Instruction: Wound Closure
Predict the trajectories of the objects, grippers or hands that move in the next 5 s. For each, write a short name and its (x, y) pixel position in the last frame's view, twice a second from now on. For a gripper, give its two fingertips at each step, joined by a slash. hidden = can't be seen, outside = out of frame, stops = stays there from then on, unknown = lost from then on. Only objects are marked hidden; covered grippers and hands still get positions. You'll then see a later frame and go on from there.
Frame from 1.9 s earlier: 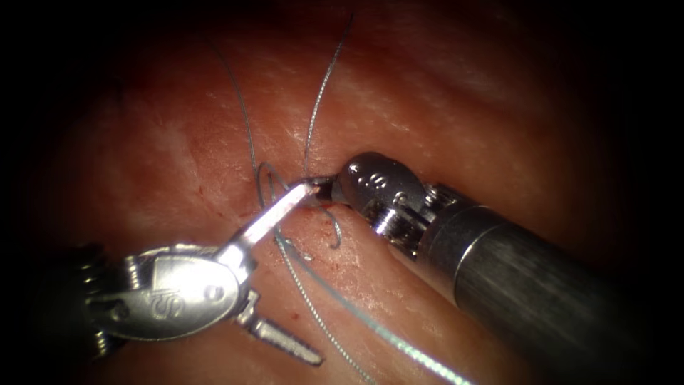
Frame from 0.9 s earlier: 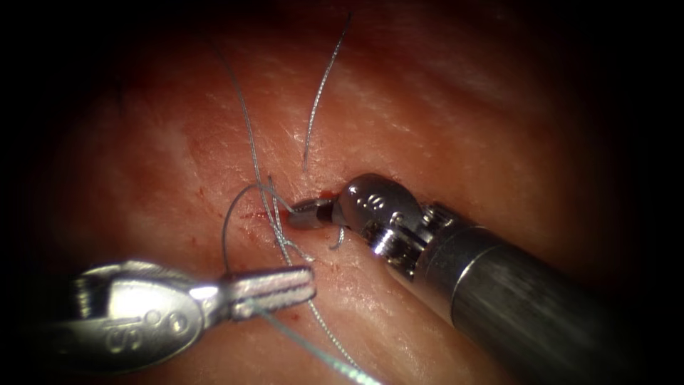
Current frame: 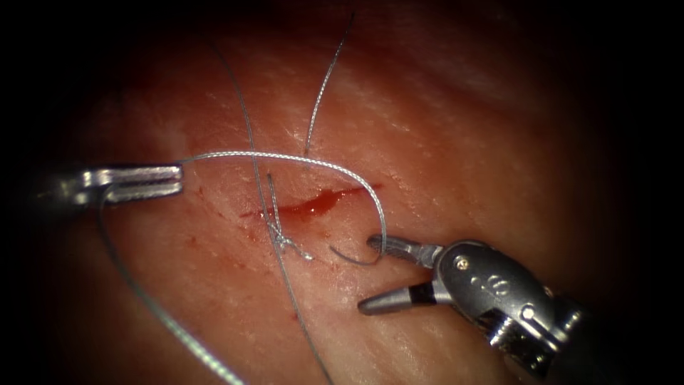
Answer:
blue-green suture thread: (251, 209) (254, 209) (271, 203) (305, 209) (310, 215) (309, 219) (308, 219) (310, 219) (322, 211) (316, 209) (298, 212)
left gripper: (181, 170)/(182, 187) (198, 172)/(199, 188) (232, 157)/(232, 172) (284, 164)/(284, 175) (316, 209)/(315, 220) (336, 252)/(335, 267) (343, 222)/(342, 238) (330, 149)/(329, 164) (348, 113)/(347, 126) (323, 121)/(323, 133) (294, 146)/(294, 157)
right gripper: (369, 241)/(359, 308) (473, 136)/(471, 148) (328, 172)/(327, 183) (300, 191)/(299, 202) (284, 155)/(280, 179) (275, 130)/(267, 194) (273, 165)/(266, 226) (260, 193)/(255, 257) (252, 206)/(252, 272) (264, 188)/(264, 258) (280, 154)/(273, 220)

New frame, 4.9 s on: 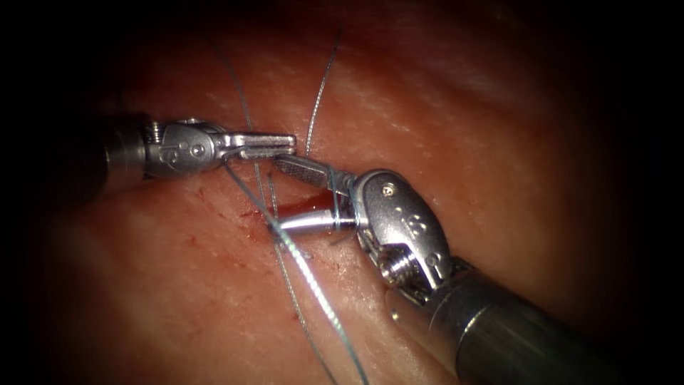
blue-green suture thread: (299, 212) (291, 212) (295, 212) (299, 205) (297, 203) (294, 204) (284, 210) (285, 206) (292, 179) (296, 145) (312, 133)
left gripper: (295, 140)/(295, 152) (289, 169)/(289, 180) (301, 209)/(301, 220) (321, 205)/(321, 219) (326, 210)/(326, 224) (320, 212)/(319, 225) (294, 194)/(293, 208) (256, 104)/(256, 115) (240, 32)/(240, 43) outside outside
right gripper: (275, 160)/(268, 227) (300, 128)/(292, 191) (326, 108)/(300, 155) (336, 89)/(306, 124) (323, 88)/(291, 119) (311, 97)/(284, 122) (295, 113)/(289, 120) (300, 164)/(295, 172) (304, 204)/(299, 213) (313, 224)/(308, 234) (317, 241)/(312, 252)

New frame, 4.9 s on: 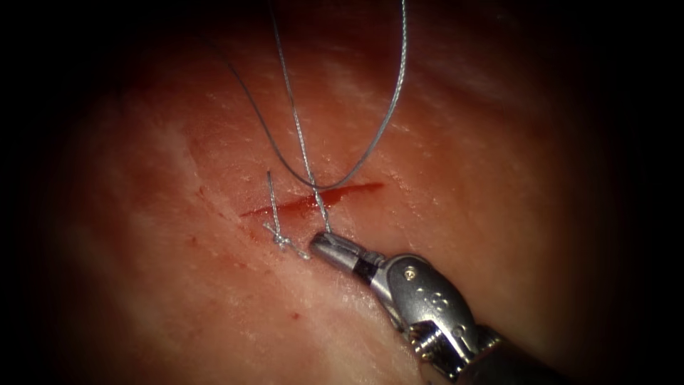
blue-green suture thread: (311, 134) (314, 133) (316, 133) (316, 133) (311, 138) (296, 147) (272, 158) (261, 180) (268, 201) (273, 207) (276, 209)
left gripper: outside outside outside outside outside outside outside (207, 46)/(210, 57) (228, 137)/(231, 150) (244, 160)/(246, 173) (262, 154)/(264, 166)
right gripper: (316, 235)/(311, 246) (320, 257)/(315, 267) (321, 268)/(316, 278) (317, 271)/(312, 281) (327, 285)/(314, 319) (367, 293)/(347, 360) (400, 242)/(389, 308) (348, 157)/(342, 197) (293, 125)/(288, 148) (278, 114)/(276, 129) (283, 126)/(289, 145)

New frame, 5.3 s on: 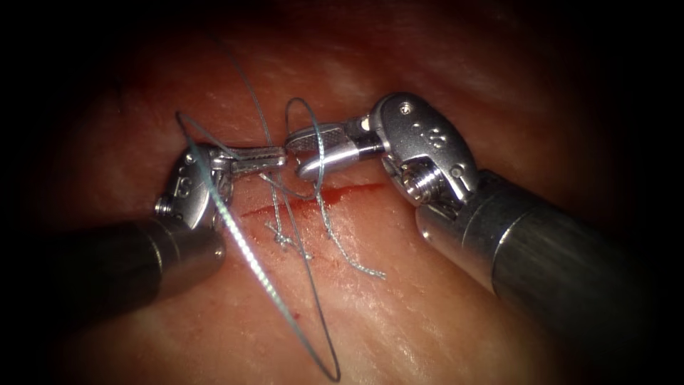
blue-green suture thread: (280, 214) (286, 210) (286, 212) (291, 214) (291, 216) (289, 216) (280, 219) (289, 215) (292, 223) (301, 230) (313, 229)
left gripper: (283, 152)/(284, 164) (290, 147)/(290, 158) (293, 143)/(293, 156) (292, 145)/(292, 158) (293, 153)/(292, 166) (291, 157)/(290, 170) (276, 167)/(275, 180) (280, 281)/(277, 295) outside outside outside
right gripper: (286, 143)/(297, 172) (291, 157)/(327, 219) (289, 213)/(333, 271) (320, 262)/(374, 298) (330, 263)/(375, 287) (335, 270)/(354, 279) (329, 258)/(339, 262) (323, 214)/(333, 220) (311, 183)/(320, 190) (305, 160)/(313, 167) (304, 145)/(313, 153)

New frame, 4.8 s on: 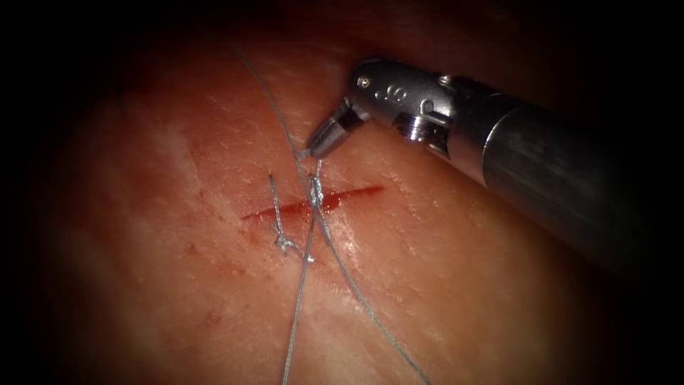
blue-green suture thread: (313, 230) (313, 227) (309, 220) (308, 220) (305, 227) (294, 238) (320, 243) (360, 219) (369, 193) (357, 198) (345, 204)
left gripper: outside outside outside outside outside (285, 315)/(282, 331) (286, 216)/(283, 234) (345, 104)/(343, 123) (377, 57)/(377, 73) (353, 84)/(353, 99) (330, 112)/(330, 125)
right gripper: (307, 150)/(315, 157) (300, 139)/(309, 148) (296, 111)/(303, 119) (296, 107)/(304, 119) (312, 117)/(325, 151) (382, 133)/(396, 194) (365, 97)/(370, 164) (269, 132)/(265, 200) (243, 176)/(230, 246) (275, 156)/(261, 226) (307, 137)/(293, 207)

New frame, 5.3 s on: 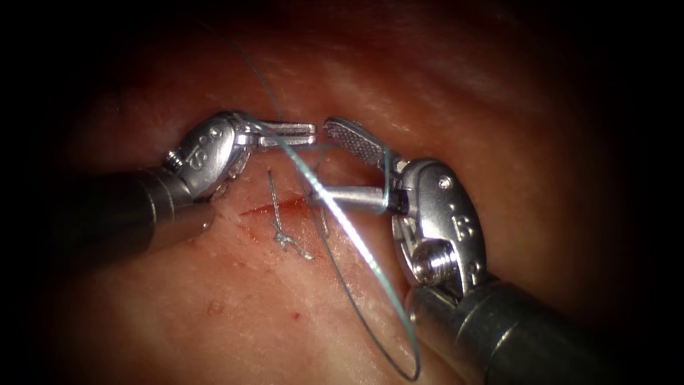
blue-green suture thread: (338, 207) (328, 212) (318, 217) (311, 220) (310, 220) (312, 218) (311, 211) (315, 177) (319, 149) (323, 144) (328, 139)
left gripper: (315, 128)/(315, 140) (315, 167)/(314, 179) (315, 205)/(314, 217) (315, 230)/(313, 243) (315, 234)/(314, 248) (313, 235)/(312, 249) (306, 232)/(305, 246) outside outside outside outside
right gripper: (326, 125)/(312, 196) (324, 128)/(306, 181) (323, 130)/(300, 166) (328, 134)/(303, 159) (335, 134)/(310, 157) (308, 122)/(287, 142) (295, 150)/(291, 158) (312, 202)/(307, 211) (325, 246)/(321, 255) (326, 256)/(322, 265) (327, 266)/(322, 275)

